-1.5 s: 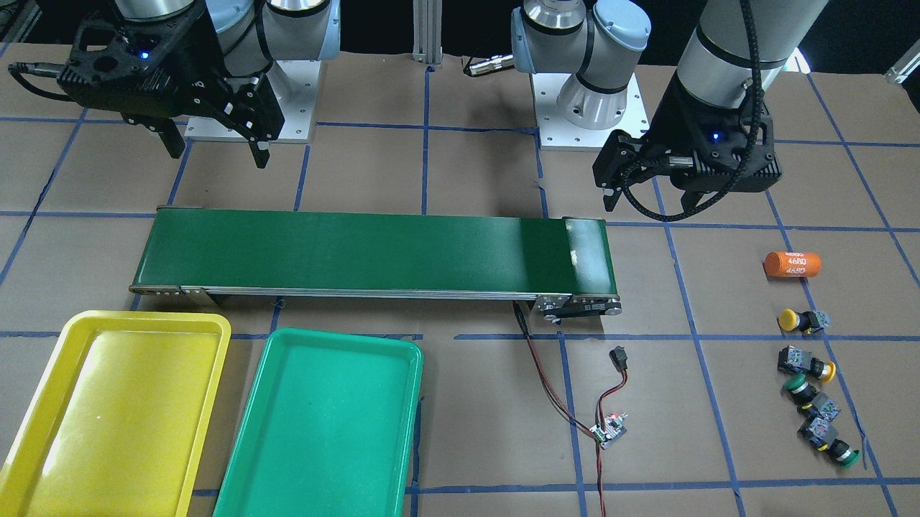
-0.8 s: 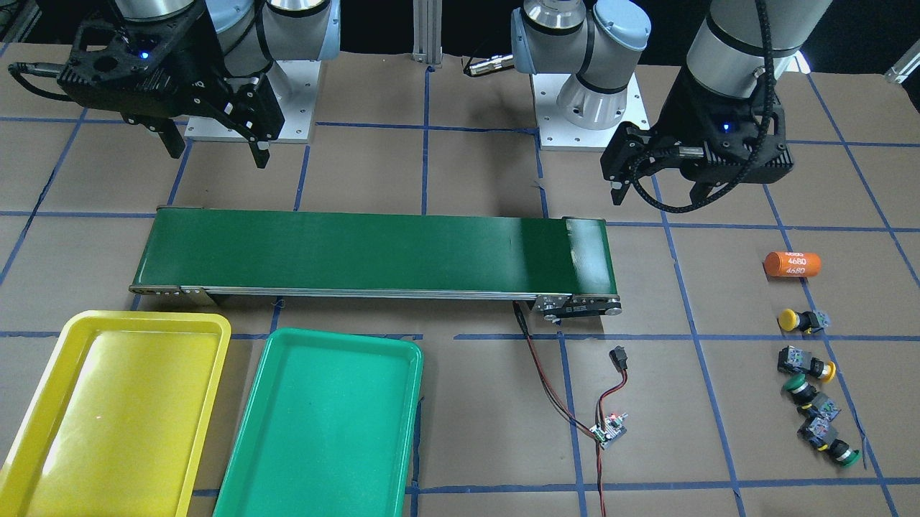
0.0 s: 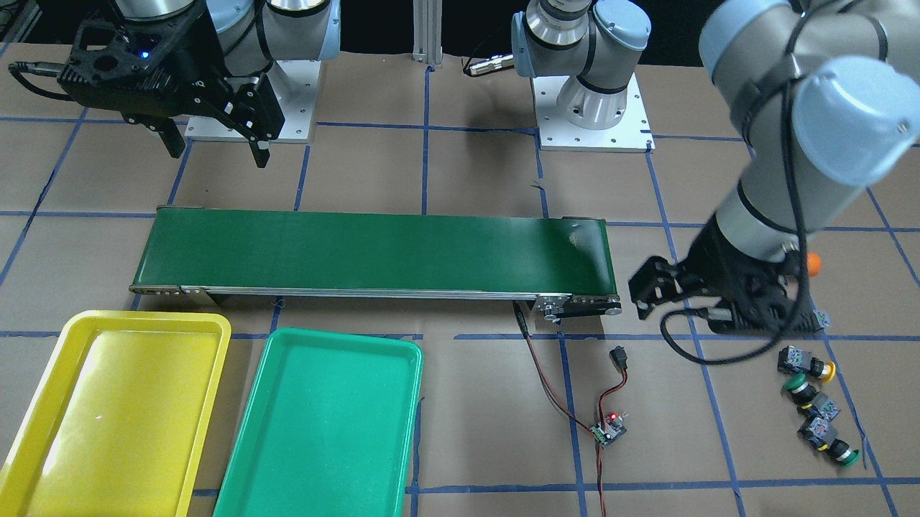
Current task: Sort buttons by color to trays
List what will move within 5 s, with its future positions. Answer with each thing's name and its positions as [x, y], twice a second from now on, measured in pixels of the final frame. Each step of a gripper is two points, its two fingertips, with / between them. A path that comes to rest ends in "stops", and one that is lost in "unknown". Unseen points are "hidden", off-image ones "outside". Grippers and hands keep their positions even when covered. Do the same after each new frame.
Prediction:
plain orange cylinder: hidden hidden hidden hidden hidden hidden hidden hidden [681, 352] [659, 336] [619, 306]
robot's left gripper: [711, 312]/[642, 309] [819, 457]/[747, 444] outside/[801, 515] outside outside outside outside outside [757, 431]/[705, 421] [650, 291]/[601, 289] [595, 254]/[549, 252]

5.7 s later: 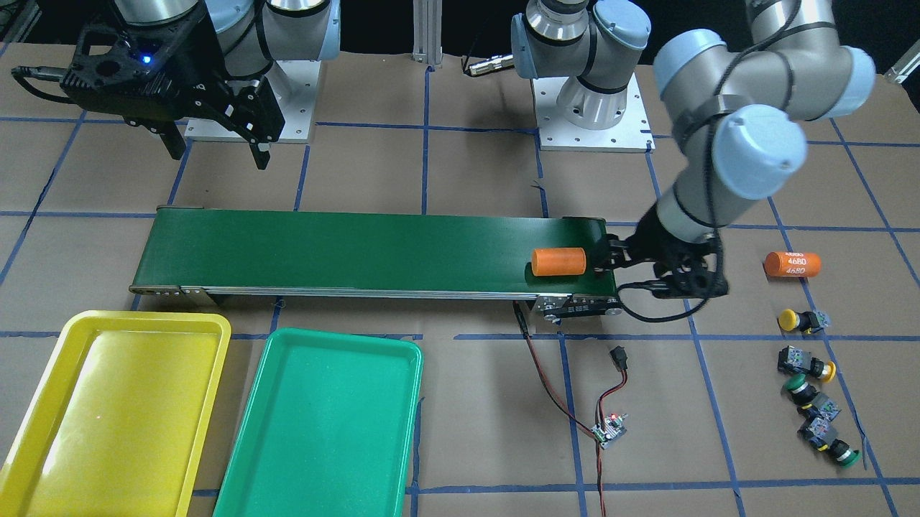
plain orange cylinder: [559, 261] [546, 247] [538, 246] [529, 247] [518, 251] [508, 254] [497, 254] [487, 254] [477, 253] [467, 253] [456, 253]
orange cylinder marked 4680: [792, 264] hidden [792, 264] [793, 265] [796, 265] [793, 266] [737, 265] [678, 260] [616, 254] [555, 249] [544, 251]
robot's left gripper: [650, 273]/[596, 273] [790, 294]/[738, 290] [837, 261]/[794, 261] [820, 261]/[778, 259] [815, 264]/[773, 261] [815, 269]/[775, 264] [774, 269]/[730, 260] [646, 260]/[598, 252] [597, 262]/[550, 258] [660, 272]/[607, 267] [803, 308]/[748, 298]

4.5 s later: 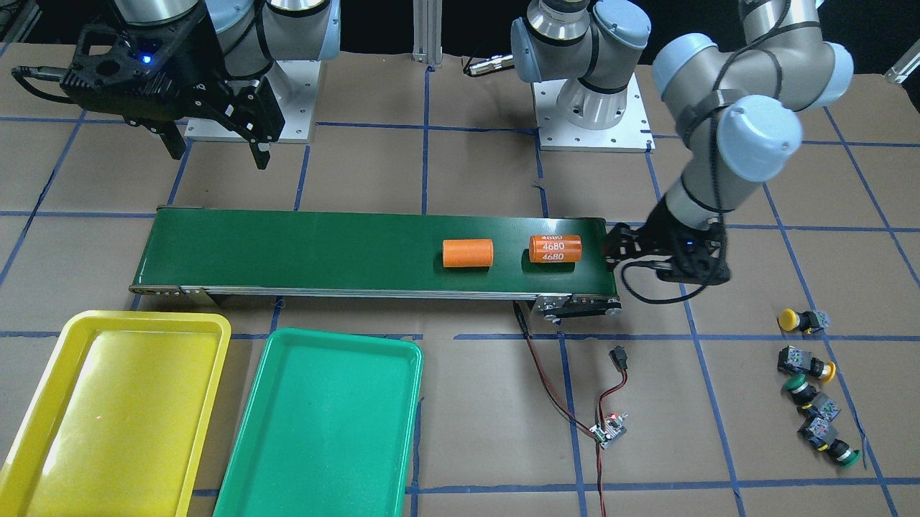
plain orange cylinder: [467, 253] [456, 253] [445, 253] [435, 253] [427, 253] [420, 253] [405, 252] [392, 251] [381, 250] [370, 248] [359, 246]
orange cylinder marked 4680: [555, 248] [544, 251] [534, 254] [524, 254] [517, 254] [510, 254] [496, 254] [483, 253] [472, 252] [462, 250] [450, 248]
yellow push button: [804, 320] [804, 320] [804, 320] [804, 320] [804, 319] [805, 318] [750, 298] [684, 280] [620, 272] [555, 263] [543, 262]
robot's left gripper: [661, 272]/[609, 267] [804, 308]/[749, 299] [860, 327]/[808, 316] [837, 334]/[791, 324] [817, 332]/[775, 322] [817, 322]/[779, 314] [792, 306]/[756, 299] [651, 269]/[614, 262] [587, 257]/[547, 250] [660, 283]/[607, 279] [814, 364]/[755, 351]

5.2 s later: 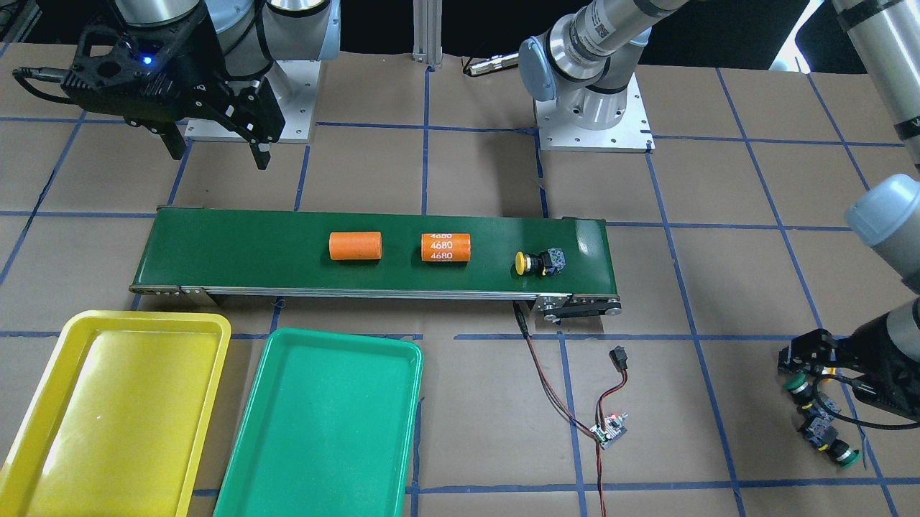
plain orange cylinder: [355, 246] [343, 246] [334, 246] [323, 246] [313, 245] [302, 245] [292, 244] [281, 244] [271, 244] [260, 243] [250, 242]
orange cylinder marked 4680: [446, 247] [434, 247] [424, 247] [414, 246] [403, 246] [393, 246] [382, 246] [372, 246] [361, 245] [351, 245] [341, 244]
yellow push button: [539, 261] [528, 263] [518, 262] [508, 261] [499, 261] [489, 261] [479, 261] [468, 261] [458, 261] [447, 260] [437, 260]
yellow push button: [806, 365] [806, 365] [808, 365] [805, 367] [803, 369] [800, 368] [798, 366] [773, 346] [719, 315] [628, 277] [572, 256]
robot's left gripper: [847, 385]/[789, 365] [857, 395]/[806, 366] [835, 383]/[789, 355] [822, 375]/[778, 348] [838, 375]/[791, 348] [825, 378]/[780, 348] [813, 379]/[774, 346] [805, 374]/[768, 346] [735, 311]/[694, 297] [629, 255]/[588, 252] [586, 253]/[545, 254]

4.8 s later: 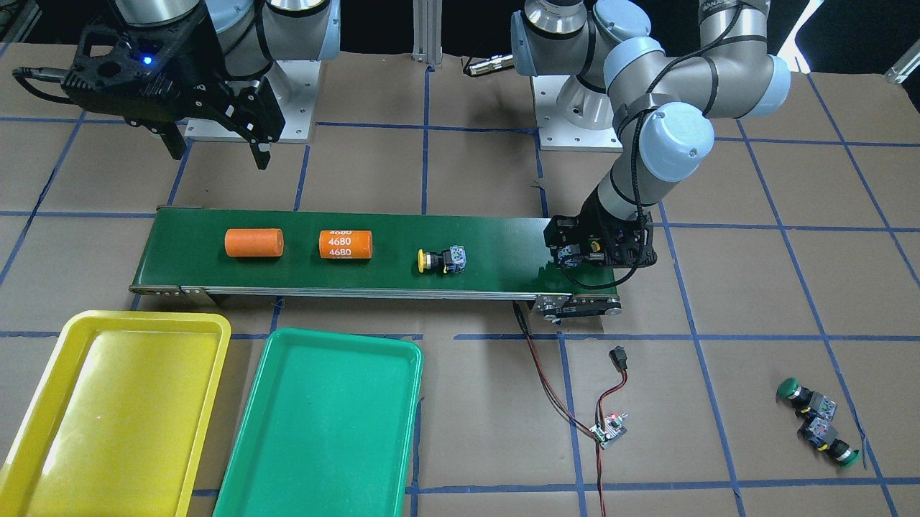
plain orange cylinder: [254, 243] [244, 242] [234, 242] [224, 241] [214, 241] [203, 241] [193, 241] [182, 240] [172, 240] [161, 239] [149, 239]
orange cylinder marked 4680: [345, 244] [336, 244] [326, 244] [316, 244] [306, 243] [295, 243] [285, 243] [275, 243] [265, 243] [255, 242] [244, 242]
yellow push button: [441, 260] [432, 260] [422, 260] [413, 260] [403, 259] [393, 259] [382, 258] [372, 258] [361, 258] [351, 258] [340, 258]
yellow push button: [578, 256] [566, 257] [554, 258] [542, 258] [532, 258] [522, 258] [512, 258] [502, 258] [492, 258] [482, 258] [472, 257]
green push button: [806, 399] [806, 399] [806, 399] [806, 399] [806, 399] [806, 399] [800, 392] [793, 383] [780, 371] [706, 329] [632, 287]
robot's left gripper: [595, 250]/[555, 251] [594, 257]/[546, 257] [719, 316]/[664, 310] [827, 383]/[771, 364] [831, 401]/[781, 373] [835, 409]/[785, 379] [834, 415]/[785, 383] [827, 414]/[779, 383] [797, 381]/[759, 359] [710, 302]/[669, 292] [621, 261]/[580, 258]

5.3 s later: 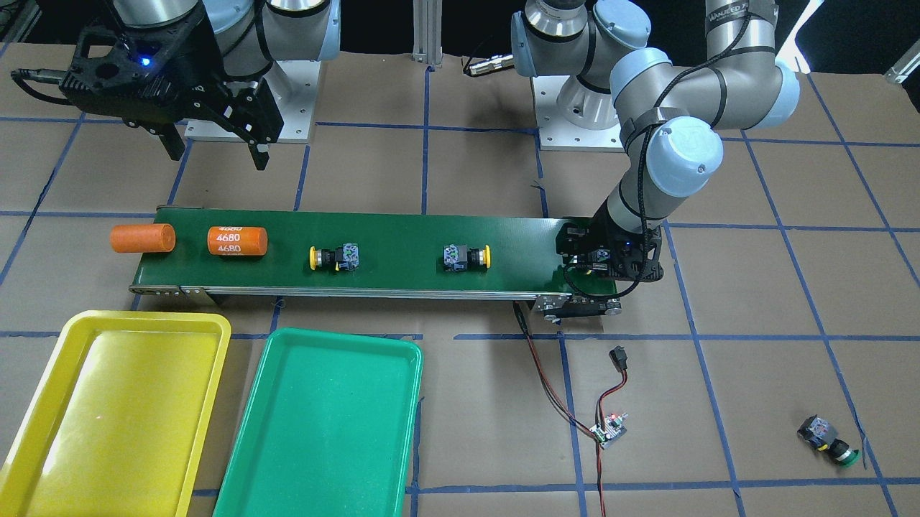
plain orange cylinder: [142, 238] [90, 274] [85, 278] [85, 280] [85, 281] [85, 281] [85, 281] [85, 281] [85, 281] [81, 283] [75, 286]
orange cylinder marked 4680: [237, 241] [225, 241] [215, 241] [205, 240] [195, 240] [185, 239] [174, 239] [163, 238] [150, 237] [135, 258] [119, 285]
yellow push button: [333, 258] [323, 257] [313, 257] [303, 257] [293, 257] [282, 257] [272, 256] [261, 256] [251, 256] [240, 256] [228, 256]
yellow push button: [466, 257] [455, 257] [445, 257] [435, 257] [425, 257] [415, 257] [405, 256] [395, 256] [386, 256] [374, 256] [362, 256]
green push button: [584, 260] [577, 265] [568, 265] [559, 265] [550, 264] [541, 264] [531, 264] [521, 264] [511, 264] [500, 264] [488, 264]
green push button: [829, 441] [829, 441] [829, 441] [829, 441] [829, 441] [818, 426] [805, 409] [776, 379] [666, 286] [619, 267] [585, 264]
robot's left gripper: [606, 262]/[566, 259] [634, 274]/[582, 271] [746, 341]/[687, 332] [871, 431]/[807, 409] [875, 458]/[818, 424] [846, 449]/[795, 415] [837, 445]/[792, 414] [787, 376]/[744, 359] [669, 271]/[628, 268] [610, 253]/[569, 253] [620, 263]/[570, 264]
robot's right gripper: [261, 165]/[184, 155] [260, 165]/[184, 155] [259, 165]/[183, 156] [257, 165]/[181, 155] [267, 169]/[193, 160] [278, 184]/[212, 173] [284, 200]/[223, 196] [268, 204]/[210, 212] [241, 220]/[190, 245] [237, 234]/[201, 271] [221, 241]/[195, 279]

